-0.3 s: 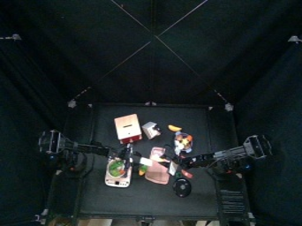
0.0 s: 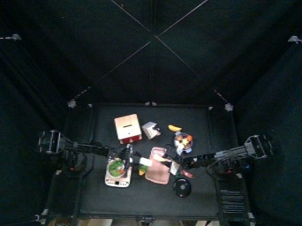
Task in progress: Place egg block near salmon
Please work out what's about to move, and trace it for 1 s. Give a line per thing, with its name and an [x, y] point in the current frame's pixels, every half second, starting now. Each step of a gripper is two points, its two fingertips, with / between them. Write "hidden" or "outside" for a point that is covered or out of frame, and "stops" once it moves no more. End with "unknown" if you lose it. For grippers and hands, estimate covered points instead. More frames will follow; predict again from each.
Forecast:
right gripper: [159, 161]/[162, 156] [172, 160]/[176, 152] [183, 164]/[187, 157]

